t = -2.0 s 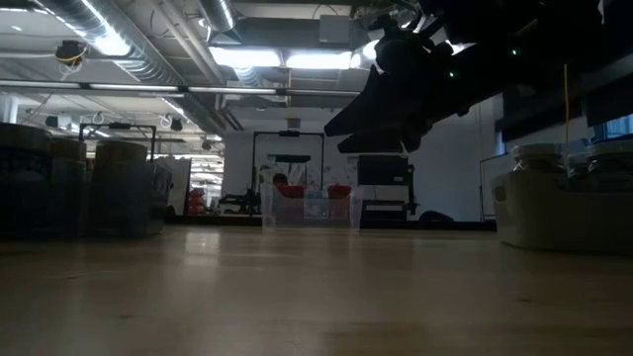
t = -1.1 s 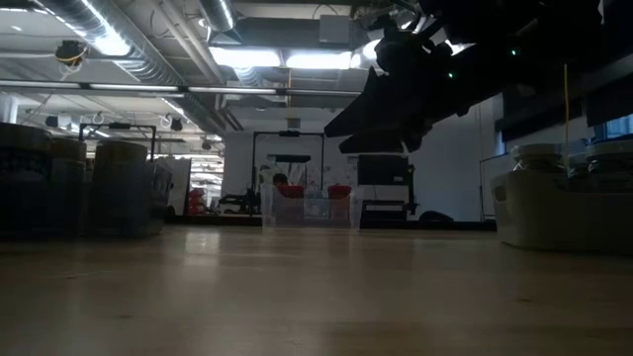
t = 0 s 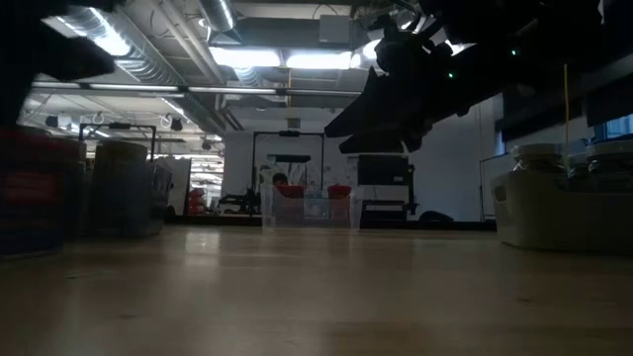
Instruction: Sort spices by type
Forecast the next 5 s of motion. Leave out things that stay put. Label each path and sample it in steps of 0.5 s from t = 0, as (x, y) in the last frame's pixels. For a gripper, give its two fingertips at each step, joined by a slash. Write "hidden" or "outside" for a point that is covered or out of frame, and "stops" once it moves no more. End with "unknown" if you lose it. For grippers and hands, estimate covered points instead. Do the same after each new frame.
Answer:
red spice tin: (14, 193) (127, 198) (174, 200) (174, 200) (174, 200) (174, 200) (174, 200) (174, 200) (176, 200) (179, 200) (192, 191)
robot's left gripper: (0, 144)/(0, 144) (141, 158)/(141, 158) (192, 109)/(191, 109) (185, 84)/(183, 80) (192, 104)/(214, 86) (187, 142)/(226, 127) (181, 161)/(224, 151) (174, 160)/(218, 151) (177, 172)/(219, 168) (178, 172)/(218, 167) (186, 194)/(215, 194)
robot's right gripper: (327, 134)/(342, 151) (330, 140)/(344, 155) (330, 141)/(343, 153) (346, 174)/(355, 171) (362, 175)/(365, 167) (367, 181)/(364, 169) stops

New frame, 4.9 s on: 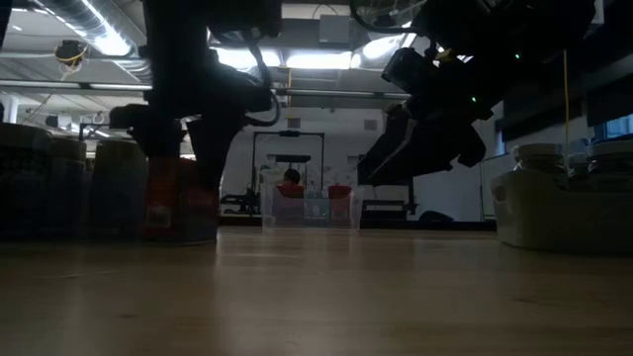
red spice tin: (181, 200) (237, 156) (283, 124) (291, 134) (290, 175) (286, 201) stops
robot's left gripper: (179, 192)/(213, 192) (216, 173)/(234, 171) (288, 115)/(296, 112) (296, 119)/(301, 121) (294, 162)/(297, 165) (289, 193)/(292, 197) (279, 188)/(286, 194) (294, 142)/(298, 145) (257, 118)/(258, 118) (236, 78)/(236, 78) (204, 61)/(204, 60)
robot's right gripper: (370, 182)/(361, 170) (371, 183)/(361, 171) (372, 184)/(360, 170) (371, 184)/(361, 170) (369, 181)/(359, 167) (370, 182)/(359, 167) (371, 183)/(360, 168) (366, 147)/(358, 138) (421, 88)/(415, 94) (437, 75)/(437, 76) (462, 77)/(461, 77)

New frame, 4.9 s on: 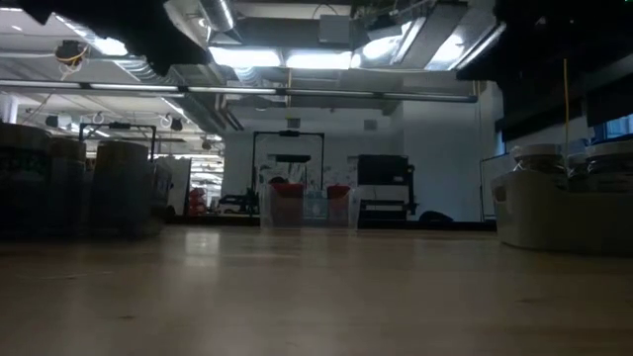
robot's left gripper: (210, 59)/(210, 59) (200, 70)/(200, 69) (185, 73)/(184, 72) (168, 75)/(167, 74) (160, 81)/(159, 80) stops
robot's right gripper: (457, 74)/(456, 75) (473, 86)/(473, 86) (485, 91)/(485, 91) (486, 98)/(486, 98) (482, 119)/(482, 119) (485, 115)/(485, 115) stops

